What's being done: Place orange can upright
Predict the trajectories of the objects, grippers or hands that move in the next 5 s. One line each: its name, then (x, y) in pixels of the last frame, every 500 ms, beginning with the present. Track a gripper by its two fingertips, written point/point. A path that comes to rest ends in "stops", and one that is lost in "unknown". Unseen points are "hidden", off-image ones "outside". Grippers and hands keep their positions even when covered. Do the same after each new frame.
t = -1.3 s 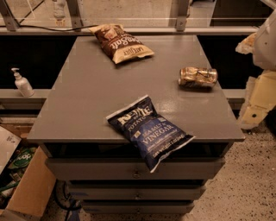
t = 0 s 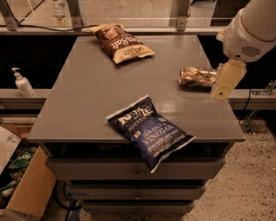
orange can: (198, 78) (198, 78) (198, 78) (198, 77) (198, 76) (198, 74) (195, 70) (187, 64) (182, 57) (179, 54) (177, 57)
robot gripper: (214, 101)/(218, 38) (204, 95)/(210, 39) (195, 94)/(202, 45) (189, 93)/(196, 52) (188, 89)/(193, 58) (187, 85)/(191, 63) (182, 79)/(186, 61) (174, 69)/(178, 51) (169, 59)/(174, 43) (167, 53)/(171, 39) (167, 55)/(171, 42)

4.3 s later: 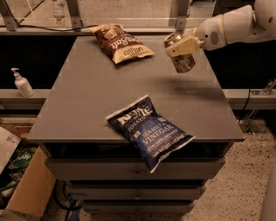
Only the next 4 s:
orange can: (179, 53) (178, 56) (176, 58) (175, 61) (176, 63) stops
robot gripper: (167, 53)/(171, 38) (167, 55)/(171, 41) (167, 57)/(170, 44) (167, 59)/(170, 47) (168, 62)/(172, 49) (168, 64)/(173, 51) (173, 70)/(179, 53) (181, 77)/(187, 53) (188, 85)/(195, 54)

